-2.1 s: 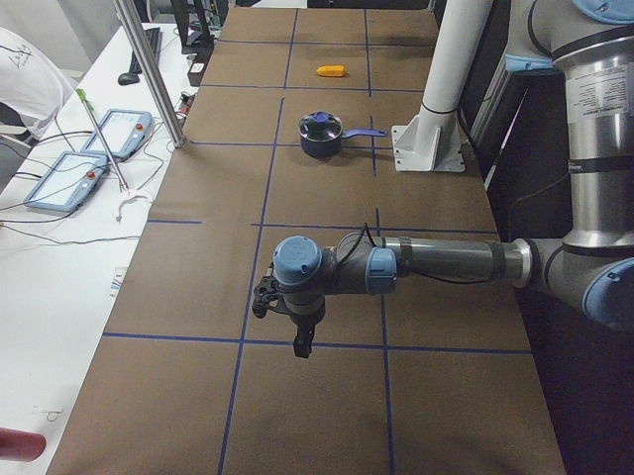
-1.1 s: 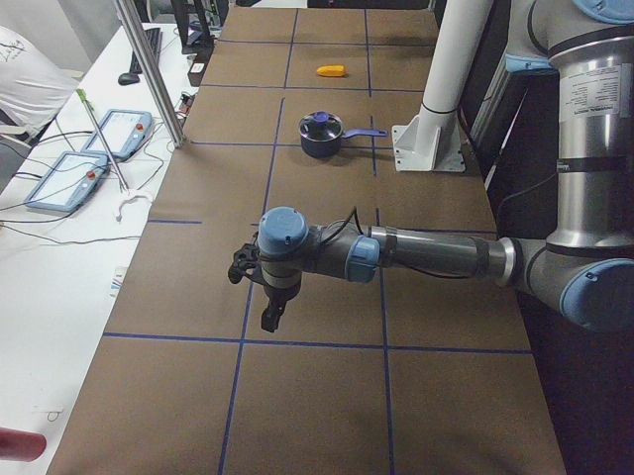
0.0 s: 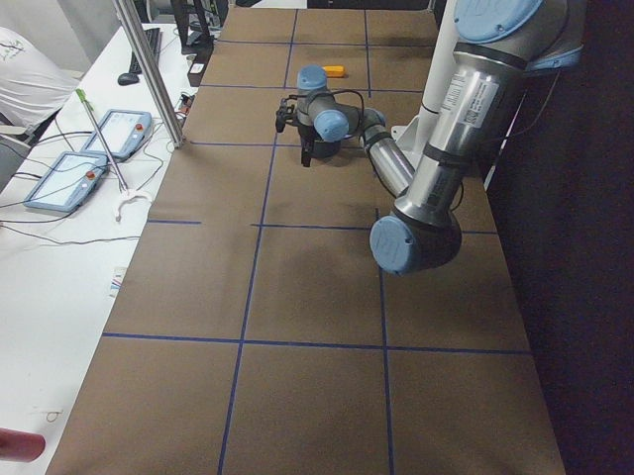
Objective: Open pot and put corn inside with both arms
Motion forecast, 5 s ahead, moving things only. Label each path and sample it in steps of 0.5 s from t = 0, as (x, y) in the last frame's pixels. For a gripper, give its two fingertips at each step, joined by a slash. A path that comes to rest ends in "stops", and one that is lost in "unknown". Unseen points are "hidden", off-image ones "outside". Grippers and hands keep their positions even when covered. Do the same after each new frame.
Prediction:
glass lid with blue knob: hidden (320, 126) (320, 126) (320, 126) (320, 124) (319, 122) (314, 131) (313, 155) (312, 179) (312, 188) (312, 188)
robot's left gripper: (307, 166)/(311, 146) (316, 131)/(316, 114) (318, 122)/(318, 106) (317, 125)/(317, 110) (318, 128)/(318, 116) (321, 122)/(321, 112) (311, 134)/(312, 123) (304, 171)/(308, 159) (307, 187)/(311, 175) (305, 186)/(311, 169) (286, 212)/(298, 194)

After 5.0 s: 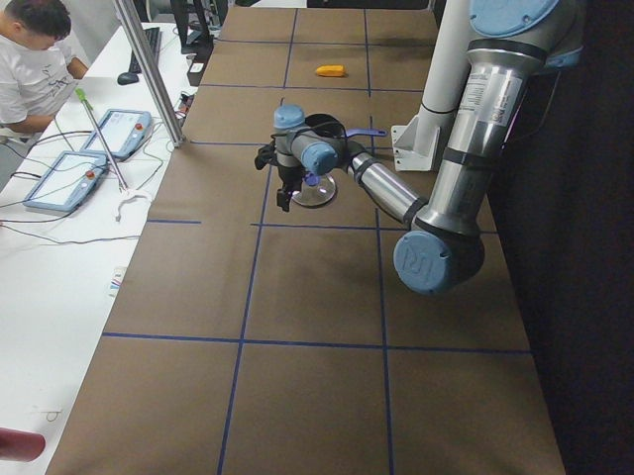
yellow corn cob: (331, 71) (331, 71) (331, 71) (331, 71) (331, 71) (331, 71) (330, 71) (328, 77) (323, 97) (317, 118) (318, 128)
robot's left gripper: (286, 213)/(297, 195) (256, 292)/(275, 266) (294, 362)/(306, 326) stops
robot's right gripper: (326, 7)/outside (320, 8)/(315, 1) (316, 22)/(314, 15) (319, 54)/(319, 46) (327, 69)/(326, 59) (330, 74)/(329, 66) (331, 75)/(330, 71) (322, 79)/(321, 76) (308, 102)/(308, 97) (314, 126)/(314, 120) (320, 130)/(320, 123)

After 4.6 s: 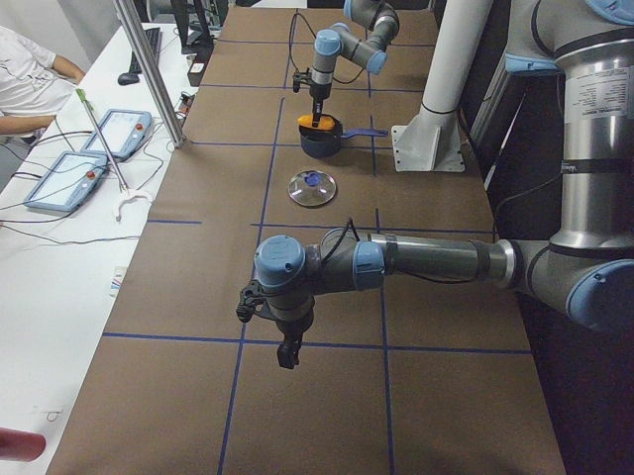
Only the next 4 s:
yellow corn cob: (316, 122) (319, 130) (321, 136) stops
robot's right gripper: (316, 127)/(316, 122) (320, 130)/(320, 122) (306, 115)/(306, 102) (280, 63)/(278, 53) (306, 21)/(300, 13) (331, 6)/outside stops

